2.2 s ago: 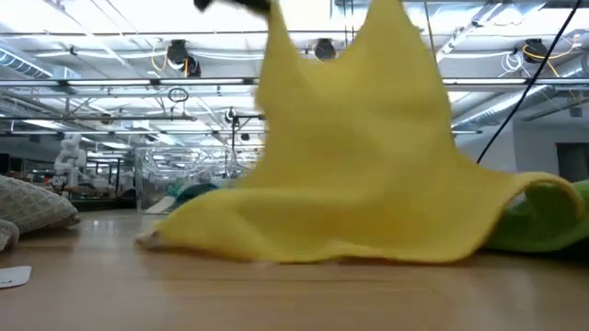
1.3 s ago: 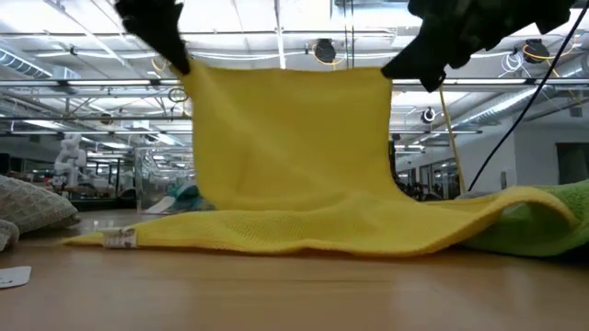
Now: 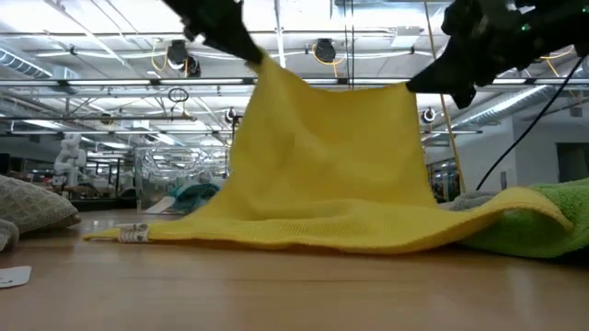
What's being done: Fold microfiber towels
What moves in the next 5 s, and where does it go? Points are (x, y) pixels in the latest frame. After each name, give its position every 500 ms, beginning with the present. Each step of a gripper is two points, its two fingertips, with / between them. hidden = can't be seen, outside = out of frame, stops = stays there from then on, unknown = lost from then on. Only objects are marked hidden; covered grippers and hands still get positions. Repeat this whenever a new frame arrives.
yellow microfiber towel: (327, 179) (341, 187) (342, 184) (344, 182) (345, 179) (348, 188) (354, 191) (354, 195) (351, 207) (345, 223) (345, 223)
robot's left gripper: (264, 63)/(264, 63) (240, 111)/(241, 111) (263, 95)/(263, 95) (228, 118)/(228, 118) (206, 125)/(206, 125) (201, 141)/(201, 141) (197, 160)/(197, 160) (192, 164)/(192, 163) (191, 163)/(188, 157) (296, 85)/(290, 74) (433, 110)/(472, 118)
robot's right gripper: (406, 98)/(406, 98) (418, 120)/(418, 120) (410, 77)/(410, 77) (422, 85)/(422, 85) (442, 94)/(442, 94) (467, 129)/(467, 129) (488, 133)/(488, 133) (487, 112)/(483, 120) (537, 70)/(501, 124) (542, 69)/(495, 110) (536, 98)/(478, 125)

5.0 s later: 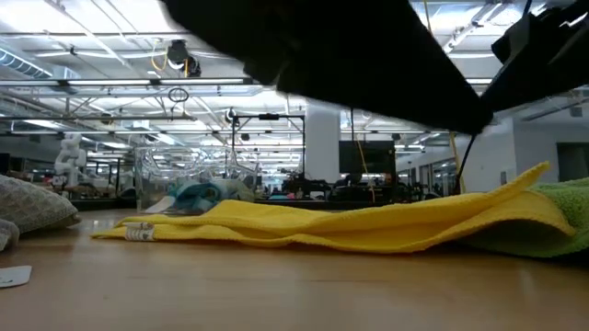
yellow microfiber towel: (345, 223) (345, 223) (345, 223) (345, 223) (367, 199) (369, 192) (364, 190) (359, 188) (351, 176) (344, 164) (336, 152)
green microfiber towel: (538, 219) (538, 219) (538, 219) (537, 219) (527, 220) stops
robot's left gripper: (433, 110)/(472, 118) (455, 177)/(501, 215) (478, 176)/(522, 202) (483, 200)/(499, 216) (467, 125)/(468, 126) (432, 116)/(432, 116) (439, 104)/(440, 104) (432, 81)/(484, 71) (428, 98)/(438, 98) (460, 73)/(461, 73) (385, 29)/(386, 29)
robot's right gripper: (536, 98)/(478, 125) (541, 112)/(487, 130) (509, 99)/(471, 118) (509, 99)/(471, 119) (571, 83)/(493, 100) (483, 168)/(442, 140) (442, 159)/(441, 158) (418, 148)/(417, 148) (411, 141)/(411, 141) (496, 109)/(463, 102) (555, 198)/(501, 177)

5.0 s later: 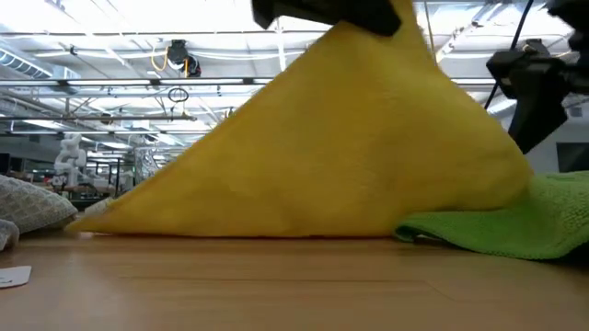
yellow microfiber towel: (336, 152) (318, 154) (310, 154) (308, 150) (317, 130) (347, 99) (359, 131) (350, 178) (331, 200) (330, 208) (330, 216)
robot's left gripper: (385, 29)/(386, 29) (341, 34)/(341, 34) (336, 32)/(337, 32) (335, 34)/(335, 34) outside (311, 13)/(311, 13) (291, 62)/(292, 61) (272, 134)/(273, 133) (265, 172)/(266, 172) (265, 182)/(267, 182) (290, 136)/(303, 129)
robot's right gripper: (555, 198)/(501, 177) (535, 202)/(482, 177) (523, 195)/(474, 175) (490, 201)/(469, 191) (452, 47)/(451, 47) outside (461, 57)/(461, 58) (418, 154)/(417, 154) (387, 181)/(387, 181) (386, 183)/(384, 184) (394, 165)/(385, 167)

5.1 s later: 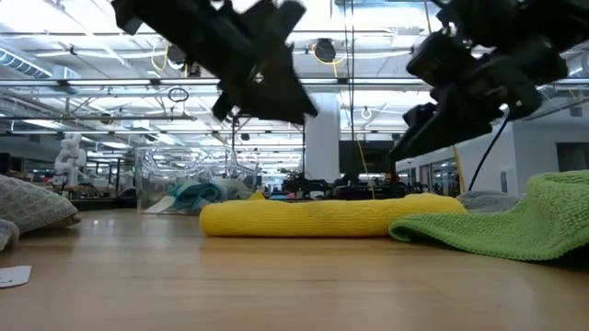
yellow microfiber towel: (329, 218) (327, 218) (324, 219) (324, 219) (324, 219) (324, 219) (323, 216) (320, 208) (315, 201) (306, 201) (305, 203)
green microfiber towel: (523, 221) (523, 221) (523, 221) (523, 221) (523, 221) (523, 221) (521, 219) (518, 214) (513, 212) (504, 221) (506, 234)
robot's left gripper: (307, 123)/(317, 115) (281, 224)/(287, 226) (305, 137)/(310, 135) (273, 138)/(275, 141) (371, 120)/(387, 120) (435, 141)/(460, 142) (428, 217)/(449, 227) (431, 226)/(436, 228) (418, 175)/(420, 175) (404, 176)/(407, 176) (398, 180)/(405, 180)
robot's right gripper: (400, 164)/(390, 168) (372, 151)/(368, 155) (365, 231)/(365, 231) (396, 141)/(393, 145) (450, 178)/(443, 183) (470, 175)/(462, 179) (487, 165)/(477, 168) (478, 153)/(469, 156) (445, 158)/(428, 160) (495, 240)/(478, 241) outside

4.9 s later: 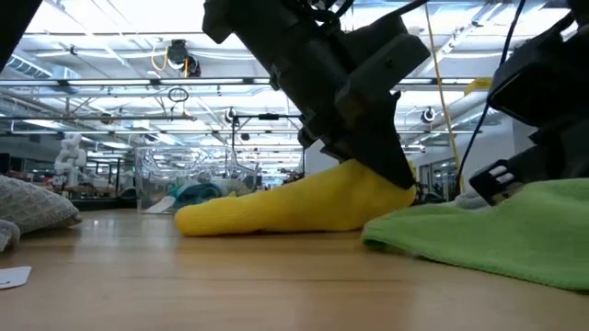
yellow microfiber towel: (306, 204) (303, 198) (300, 192) (295, 193) (291, 195) (287, 197) (297, 182) (322, 147) (338, 137) (347, 153) (359, 163)
green microfiber towel: (504, 234) (511, 231) (517, 228) (520, 229) (523, 232) (523, 233) (517, 229) stops
robot's left gripper: (399, 180)/(406, 179) (400, 171)/(406, 171) (395, 143)/(396, 143) (385, 131)/(386, 131) (385, 134)/(387, 134) (373, 143)/(375, 143) (363, 137)/(365, 137) (345, 59)/(346, 59) (333, 49)/(334, 48) (340, 113)/(342, 112) (328, 118)/(329, 117)
robot's right gripper: (575, 322)/(571, 322) outside (492, 177)/(461, 179) (437, 175)/(384, 158) (388, 252)/(348, 217) (392, 235)/(373, 221) (396, 204)/(394, 203) (402, 94)/(402, 94) (386, 89)/(386, 89) (437, 156)/(436, 156) (477, 176)/(477, 176)

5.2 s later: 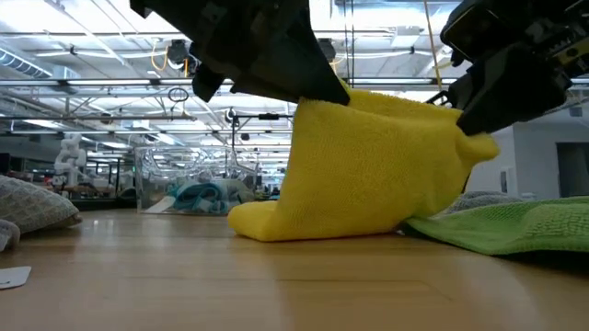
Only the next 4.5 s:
yellow microfiber towel: (364, 167) (370, 158) (336, 180) (323, 196) (315, 205) (314, 207) (305, 214) (311, 211) stops
robot's left gripper: (321, 113)/(323, 112) (306, 113)/(308, 112) (243, 157)/(244, 157) (234, 172)/(237, 172) (238, 186)/(247, 188) (268, 101)/(289, 92) (242, 217)/(258, 218) (294, 86)/(306, 78) (298, 156)/(315, 172) (272, 219)/(277, 239)
robot's right gripper: (477, 179)/(477, 179) (475, 130)/(475, 130) (420, 145)/(420, 146) (364, 178)/(364, 178) (350, 202)/(346, 205) (358, 128)/(348, 140) (329, 220)/(329, 220) (331, 168)/(330, 168) (423, 160)/(421, 163) (432, 156)/(431, 159)

